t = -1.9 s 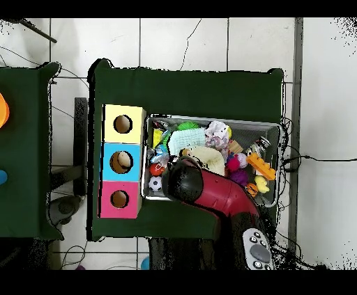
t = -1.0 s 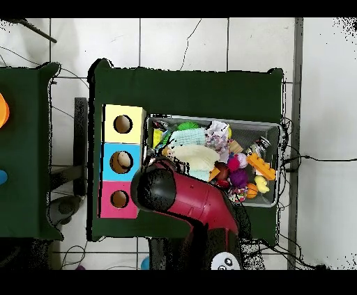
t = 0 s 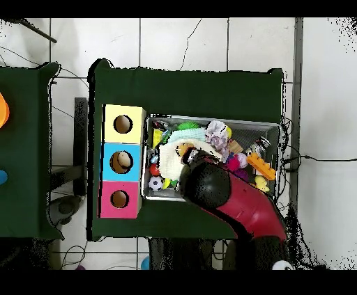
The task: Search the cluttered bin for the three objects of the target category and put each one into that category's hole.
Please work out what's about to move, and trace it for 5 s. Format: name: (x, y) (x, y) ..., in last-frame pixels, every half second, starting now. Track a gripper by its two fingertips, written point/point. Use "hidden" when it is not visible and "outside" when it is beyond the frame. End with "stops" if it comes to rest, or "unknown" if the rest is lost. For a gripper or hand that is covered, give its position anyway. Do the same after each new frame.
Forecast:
small tan plush toy: (185, 150) (182, 151) (180, 151) stops
gripper: (198, 150)/(210, 155) (208, 151)/(220, 156) (194, 151)/(206, 155) (190, 152)/(202, 155) (196, 149)/(207, 153) (185, 149)/(196, 152) (174, 149)/(185, 152) (184, 152)/(195, 155) (188, 154)/(199, 157) (185, 155)/(196, 158) (178, 154)/(189, 157)

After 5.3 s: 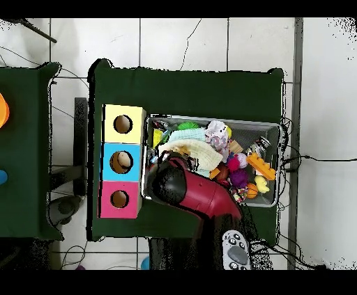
small tan plush toy: (178, 153) (178, 155) (178, 156) (178, 158) (178, 160) (178, 161) stops
gripper: (176, 152)/(187, 155) (177, 149)/(188, 152) (177, 149)/(188, 152) (176, 151)/(188, 154) (176, 155)/(188, 158) (178, 157)/(188, 160) (178, 158)/(189, 161) (179, 157)/(190, 160) (179, 157)/(190, 160) (181, 159)/(191, 162) (183, 160)/(189, 162)

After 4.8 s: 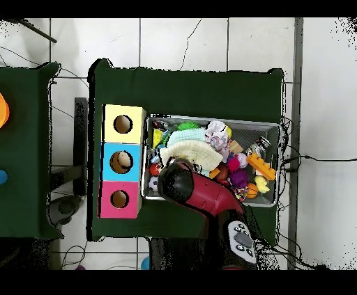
gripper: (182, 160)/(190, 162) (185, 161)/(185, 161) (185, 160)/(185, 160) (183, 156)/(183, 156) (183, 155)/(183, 155) (179, 154)/(191, 157) (179, 155)/(190, 158) (180, 158)/(191, 161) (184, 159)/(195, 162) stops

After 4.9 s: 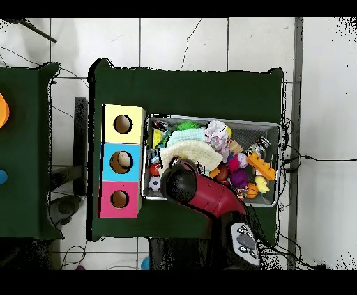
small tan plush toy: hidden hidden hidden hidden hidden hidden hidden hidden hidden (134, 163) (127, 175)
gripper: (184, 159)/(195, 162) (183, 159)/(194, 162) (180, 158)/(190, 161) (181, 159)/(186, 160) (183, 160)/(183, 160) (180, 159)/(180, 159) (175, 163)/(175, 163) (177, 160)/(177, 160) (167, 161)/(167, 161) (146, 162)/(146, 162) (132, 172)/(132, 172)

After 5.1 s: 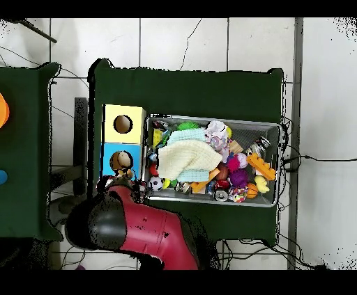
small tan plush toy: (127, 176) (127, 190) (120, 205) (115, 209) (120, 202) (122, 200) (120, 201) stops
gripper: (132, 175)/(132, 175) (133, 191)/(133, 191) (126, 205)/(126, 205) (121, 208)/(121, 208) (126, 201)/(126, 201) (131, 201)/(131, 201) (128, 202)/(128, 202) (121, 204)/(121, 204) (122, 203)/(122, 203) (125, 202)/(125, 202) (125, 202)/(125, 202)

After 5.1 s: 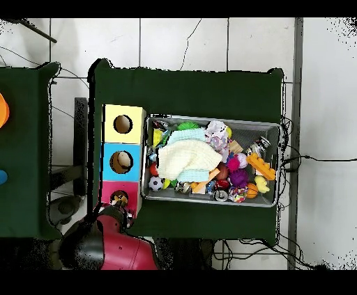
gripper: (125, 202)/(125, 202) (123, 201)/(128, 202) (119, 200)/(131, 203) (119, 200)/(131, 202) (119, 202)/(131, 204) (116, 205)/(128, 207) (118, 201)/(125, 202) (122, 201)/(122, 201) (123, 201)/(123, 201) (122, 201)/(122, 201) (125, 197)/(125, 197)

